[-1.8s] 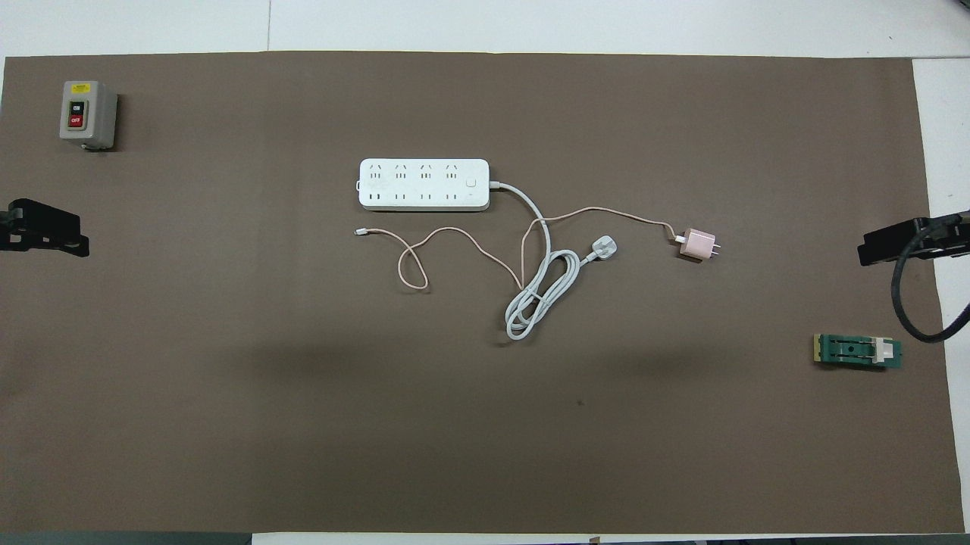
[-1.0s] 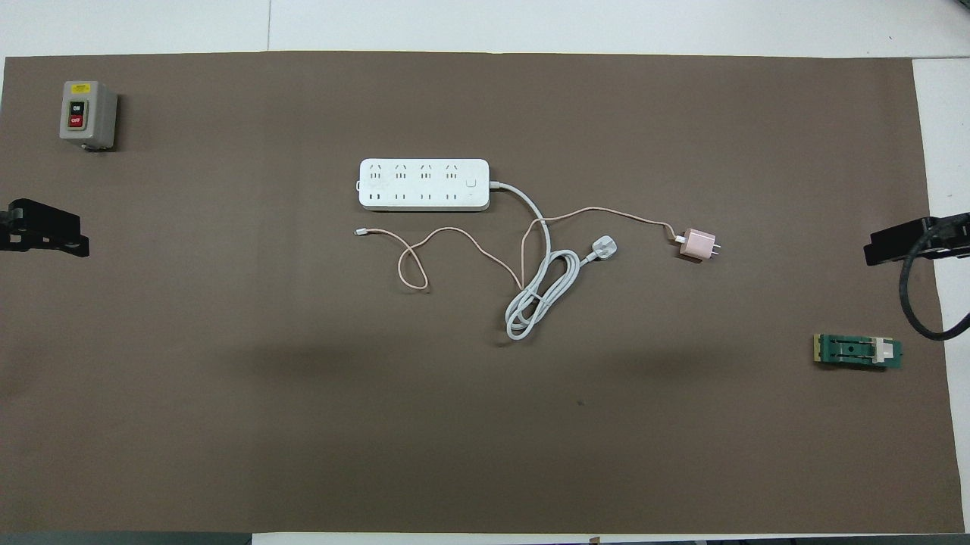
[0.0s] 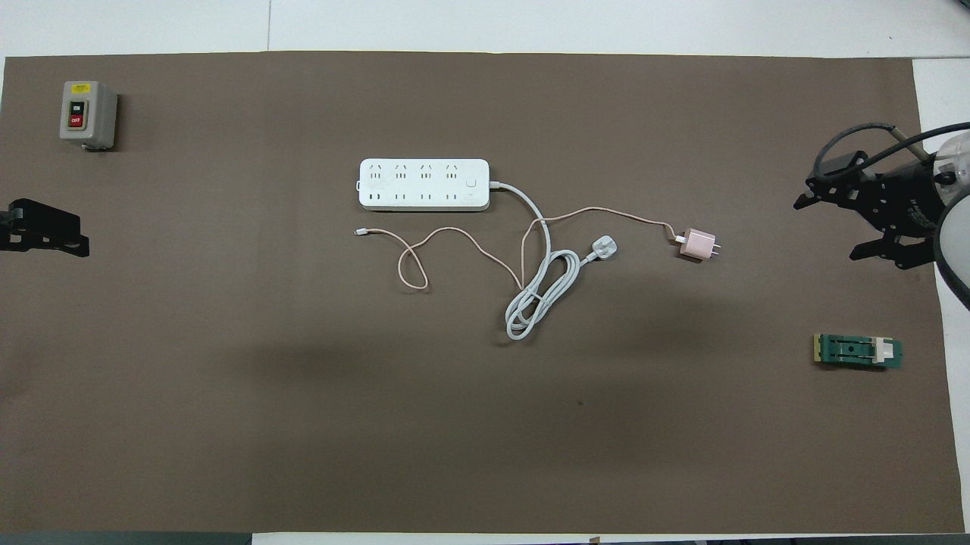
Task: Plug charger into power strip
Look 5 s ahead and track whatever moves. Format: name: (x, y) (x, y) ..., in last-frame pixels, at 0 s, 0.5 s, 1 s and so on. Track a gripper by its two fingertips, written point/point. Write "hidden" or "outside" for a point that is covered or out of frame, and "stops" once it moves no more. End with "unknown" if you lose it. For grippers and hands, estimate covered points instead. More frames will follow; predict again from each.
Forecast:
robot's left gripper: (77, 247)/outside (77, 247)/outside (77, 247)/outside (77, 247)/outside (77, 247)/outside (77, 247)/outside (77, 247)/outside (77, 247)/outside (82, 247)/outside (99, 247)/(13, 258) (118, 251)/(33, 259)
robot's right gripper: (854, 249)/(801, 203) (794, 238)/(780, 178) (766, 252)/(773, 193) (739, 270)/(744, 215) (729, 286)/(732, 232) (719, 279)/(725, 226) (706, 275)/(713, 223) (695, 274)/(701, 223) (695, 274)/(702, 223) (695, 274)/(702, 223) (686, 271)/(690, 241)

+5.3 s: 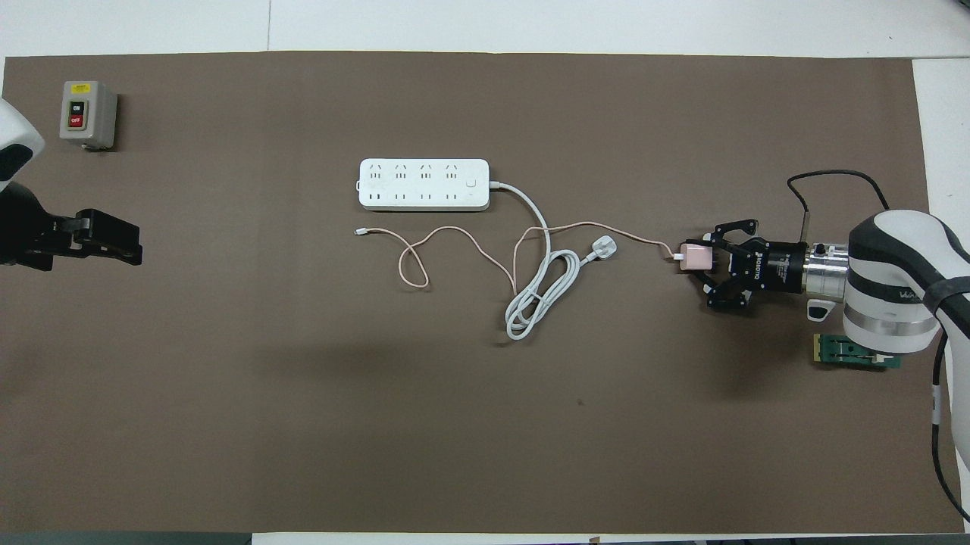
pink charger: (697, 257) (697, 257) (696, 253) (687, 236) (655, 209) (600, 208) (483, 221) (424, 243) (411, 254) stops
robot's left gripper: (133, 255)/(48, 261) (135, 255)/(50, 261) (134, 256)/(48, 260) (132, 261)/(48, 259) (143, 256)/(85, 270) (181, 260)/(170, 292) (311, 271)/(309, 289) (343, 259)/(349, 274) (369, 255)/(377, 274) (392, 260)/(400, 272) (402, 261)/(407, 269)
robot's right gripper: (687, 270)/(690, 241) (687, 270)/(689, 241) (685, 266)/(687, 237) (688, 240)/(688, 207) (642, 230)/(640, 194) (568, 228)/(568, 190) (467, 245)/(469, 206) (416, 267)/(419, 228) (411, 273)/(410, 234) stops

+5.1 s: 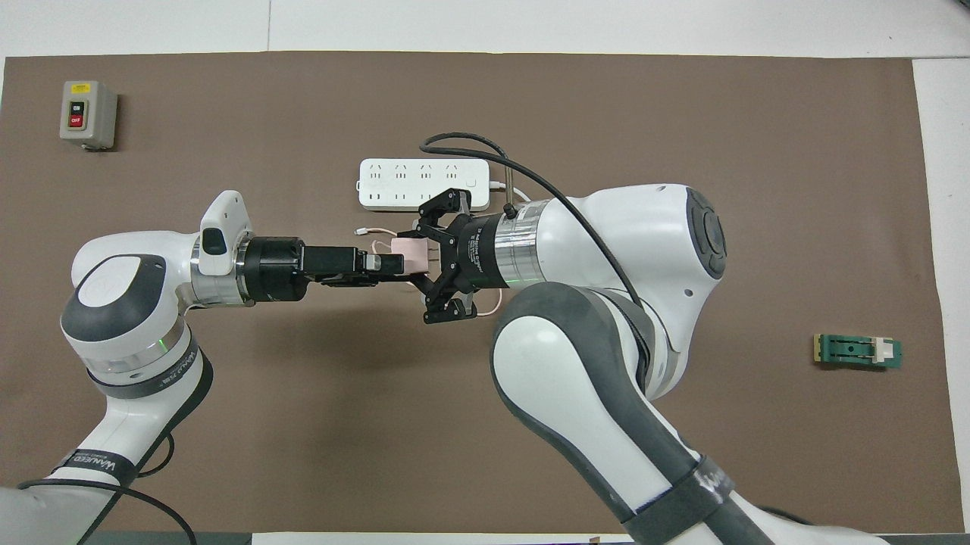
pink charger: (411, 254) (411, 253) (411, 253) (356, 233) (184, 224) (201, 190) (294, 159) (344, 157) (363, 173) (368, 179) hidden
robot's left gripper: (403, 261)/(408, 268) (406, 258)/(408, 262) (402, 251)/(405, 255) (297, 231)/(299, 231) (136, 244)/(137, 242) (192, 191)/(183, 180) (300, 160)/(295, 140) (333, 171)/(332, 151) (355, 183)/(356, 164) (355, 191)/(356, 172) (357, 196)/(358, 178)
robot's right gripper: (411, 273)/(409, 234) (411, 271)/(409, 232) (417, 280)/(416, 217) (439, 263)/(441, 192) (505, 225)/(508, 152) (585, 219)/(570, 149) (675, 220)/(639, 162) (778, 222)/(715, 197) (863, 251)/(787, 253) (895, 277)/(815, 281) (906, 263)/(823, 269)

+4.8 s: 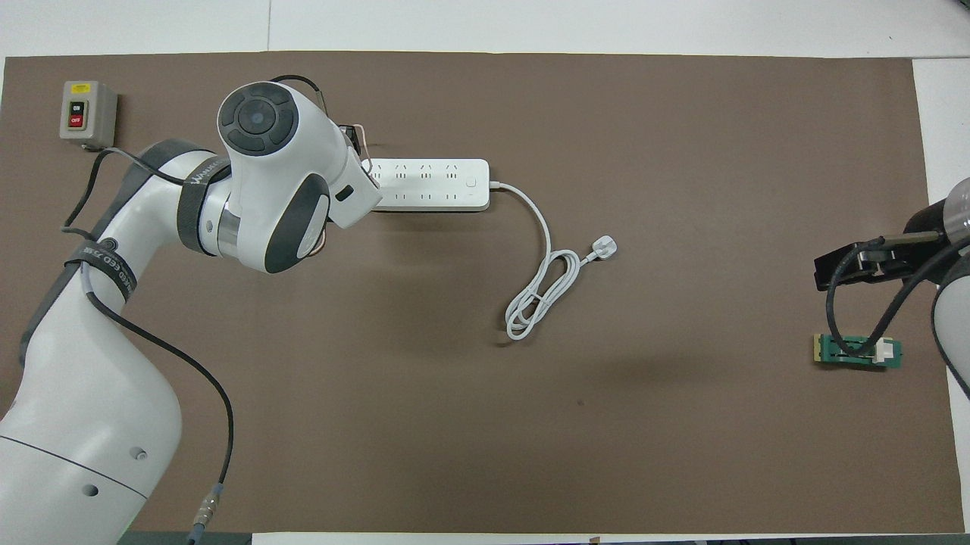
robot's left gripper: (355, 195)/(357, 177) (363, 196)/(364, 178) (364, 197)/(366, 179) (361, 196)/(363, 178) (361, 201)/(363, 183) (362, 202)/(362, 184) (362, 202)/(363, 184) (364, 202)/(364, 184) (364, 202)/(364, 184) (362, 217)/(361, 176) (338, 200)/(329, 143)

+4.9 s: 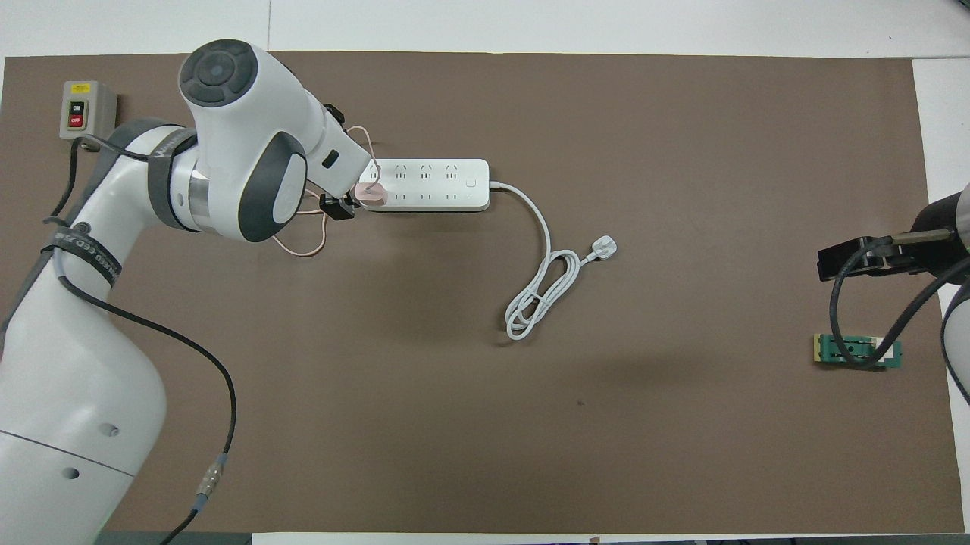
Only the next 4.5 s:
robot's left gripper: (351, 202)/(345, 147) (271, 217)/(244, 160) (166, 255)/(101, 224) (125, 248)/(49, 248) (89, 249)/(3, 249) (82, 251)/outside (81, 249)/outside (76, 246)/outside (80, 246)/outside (91, 246)/(4, 246)

